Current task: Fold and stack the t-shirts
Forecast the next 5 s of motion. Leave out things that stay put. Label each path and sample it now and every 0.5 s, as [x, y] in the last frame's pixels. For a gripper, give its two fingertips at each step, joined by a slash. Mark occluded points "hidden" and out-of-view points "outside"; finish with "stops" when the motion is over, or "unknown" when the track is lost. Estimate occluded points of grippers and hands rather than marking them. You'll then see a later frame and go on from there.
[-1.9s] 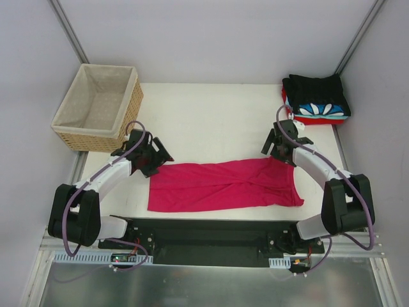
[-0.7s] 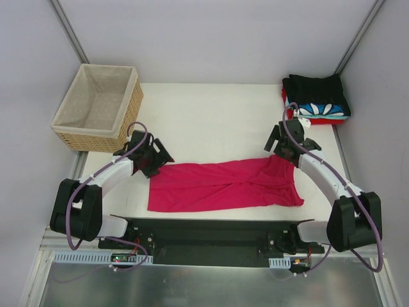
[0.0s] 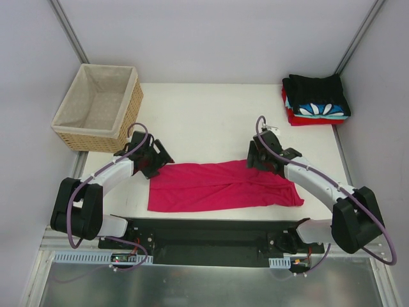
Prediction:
robot's left gripper: [160, 172]/[174, 161] [160, 174]/[173, 164] [160, 175]/[173, 165] [160, 175]/[173, 165] [159, 176]/[173, 165] [160, 174]/[173, 164] [161, 175]/[174, 165] [161, 175]/[174, 165] [188, 168]/[199, 160] [247, 171]/[255, 164] [243, 179]/[250, 172]
robot's right gripper: [250, 164]/[265, 166] [256, 170]/[265, 171] [261, 175]/[262, 175] [255, 181]/[255, 181] [243, 191]/[261, 192] [255, 173]/[277, 175] [253, 166]/[274, 168] [260, 165]/[282, 168] [265, 168]/[288, 172] [273, 169]/[296, 174] [277, 172]/[301, 178]

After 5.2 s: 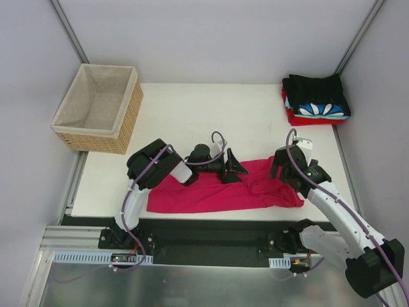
magenta t-shirt: [227, 185] [227, 185] [227, 185] [227, 185] [226, 185] [225, 186] [223, 188] [222, 188] [219, 188] stops
robot's left gripper: [242, 180]/[248, 173] [241, 179]/[246, 171] [240, 178]/[244, 171] [240, 178]/[244, 171] [240, 178]/[244, 170] [238, 177]/[242, 170] [237, 176]/[241, 169] [237, 176]/[241, 169] [233, 180]/[238, 172] [230, 153]/[241, 149] [167, 163]/[186, 158]
robot's right gripper: [277, 173]/[301, 179] [269, 177]/[291, 181] [267, 180]/[289, 183] [266, 186]/[289, 189] [263, 175]/[285, 178] [262, 182]/[284, 184] [258, 200]/[281, 201] [268, 198]/[293, 201] [267, 171]/[290, 175] [259, 159]/[281, 162] [256, 166]/[276, 172]

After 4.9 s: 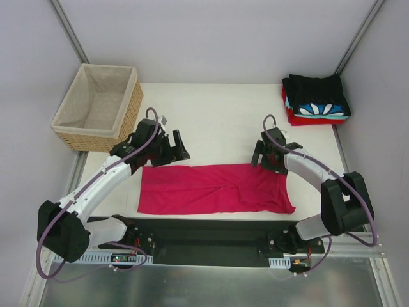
magenta t-shirt: [217, 189] [222, 188] [226, 186] [229, 186] [230, 185] [230, 185] [230, 185] [230, 185] [229, 181] [227, 172] [221, 164]
robot's left gripper: [171, 161]/[189, 156] [162, 171]/[181, 165] [161, 176]/[180, 171] [160, 174]/[179, 169] [171, 163]/[189, 159] [170, 167]/[187, 163] [170, 167]/[188, 164] [171, 167]/[188, 164] [169, 166]/[186, 162] [165, 164]/[182, 159] [161, 163]/[178, 158]
robot's right gripper: [256, 165]/[276, 171] [255, 163]/[274, 171] [269, 166]/[288, 174] [275, 159]/[294, 168] [278, 153]/[300, 162] [263, 159]/[280, 169] [264, 151]/[279, 162] [265, 154]/[279, 165] [262, 147]/[274, 159] [252, 127]/[264, 138] [231, 108]/[243, 119]

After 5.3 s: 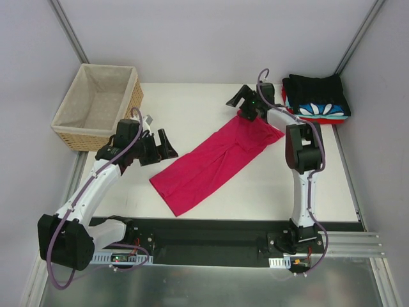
magenta t-shirt: [217, 160] [217, 160] [217, 160] [217, 160] [217, 160] [221, 160] [225, 160] stops
robot's left gripper: [161, 159]/[178, 154] [174, 159]/[186, 156] [175, 196]/[184, 191] [175, 201]/[186, 193] [174, 205]/[189, 198] [185, 206]/[199, 200] [221, 211]/[237, 210] [238, 210]/[254, 211] [208, 160]/[223, 160] [189, 164]/[205, 161] [184, 161]/[200, 157]
robot's right gripper: [228, 103]/[240, 113] [259, 87]/[275, 93] [257, 128]/[275, 134] [258, 132]/[275, 137] [257, 136]/[275, 141] [261, 139]/[278, 144] [263, 138]/[281, 144] [266, 139]/[283, 146] [247, 109]/[261, 118] [233, 109]/[246, 118] [230, 111]/[243, 120]

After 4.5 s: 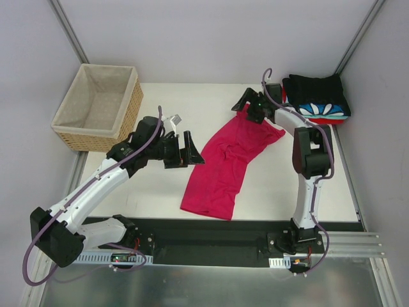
magenta t-shirt: [229, 161] [227, 160] [224, 156] [222, 152] [220, 149] [220, 149] [220, 149] [220, 149] [223, 150] stops
robot's left gripper: [189, 164]/[205, 161] [184, 161]/[200, 157] [177, 156]/[192, 150] [176, 156]/[190, 149] [177, 155]/[190, 150] [187, 184]/[200, 180] [197, 184]/[209, 179] [197, 199]/[210, 195] [207, 206]/[219, 204] [209, 203]/[222, 201] [189, 212]/[204, 208]
robot's right gripper: [233, 109]/[246, 118] [230, 111]/[243, 120] [216, 96]/[227, 105] [201, 92]/[210, 101] [213, 89]/[226, 94] [226, 160]/[244, 159] [231, 176]/[249, 174] [231, 185]/[248, 183] [233, 185]/[251, 183] [235, 186]/[254, 185] [240, 199]/[259, 199]

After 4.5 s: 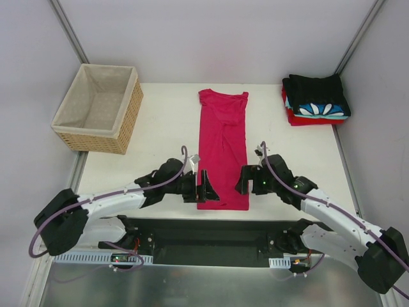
robot's left gripper: [206, 200]/[219, 198] [190, 213]/[203, 208] [197, 209]/[203, 206] [198, 205]/[203, 202] [196, 206]/[199, 204] [199, 203]/[202, 200] stops
robot's right gripper: [236, 188]/[255, 186] [241, 198]/[259, 198] [244, 200]/[263, 200] [245, 201]/[264, 201] [245, 201]/[264, 201] [245, 200]/[264, 200] [246, 204]/[264, 206] [240, 202]/[256, 205] [240, 206]/[249, 207] [241, 207]/[245, 208] [243, 209]/[243, 209]

